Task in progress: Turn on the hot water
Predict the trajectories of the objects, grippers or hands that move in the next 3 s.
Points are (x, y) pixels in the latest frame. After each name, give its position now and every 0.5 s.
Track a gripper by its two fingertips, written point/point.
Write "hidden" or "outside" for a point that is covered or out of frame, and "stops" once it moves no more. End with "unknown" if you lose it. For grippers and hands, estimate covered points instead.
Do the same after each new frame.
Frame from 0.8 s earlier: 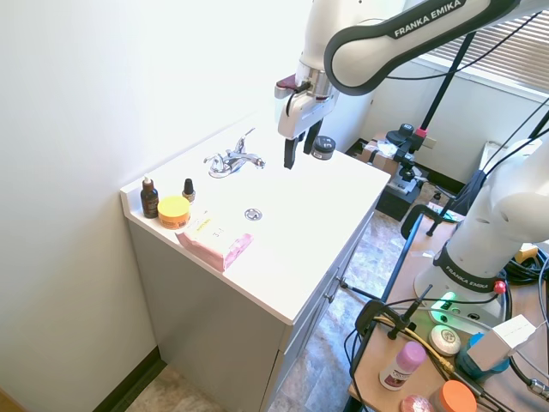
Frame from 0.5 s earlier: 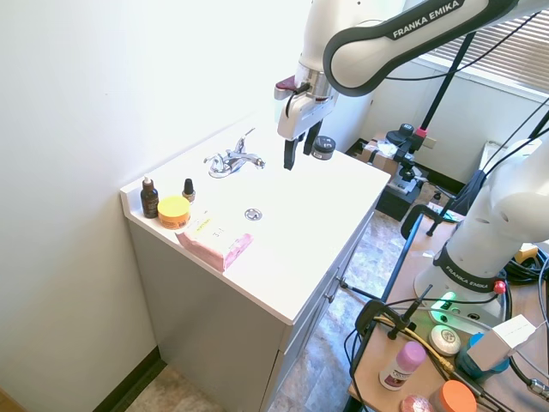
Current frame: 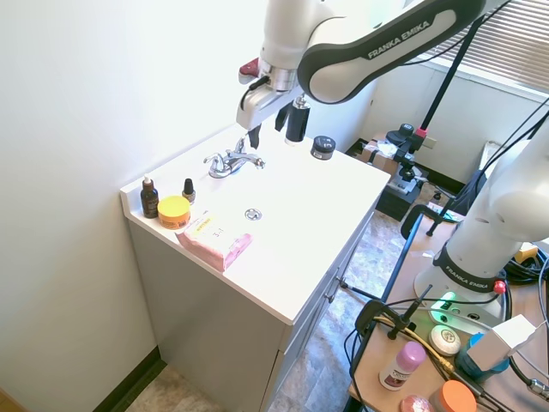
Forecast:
robot gripper: (255, 148)/(278, 130) (215, 150)/(240, 132) (213, 153)/(239, 136) (215, 156)/(241, 140) (220, 154)/(245, 137) (223, 153)/(247, 136) (214, 162)/(238, 147)

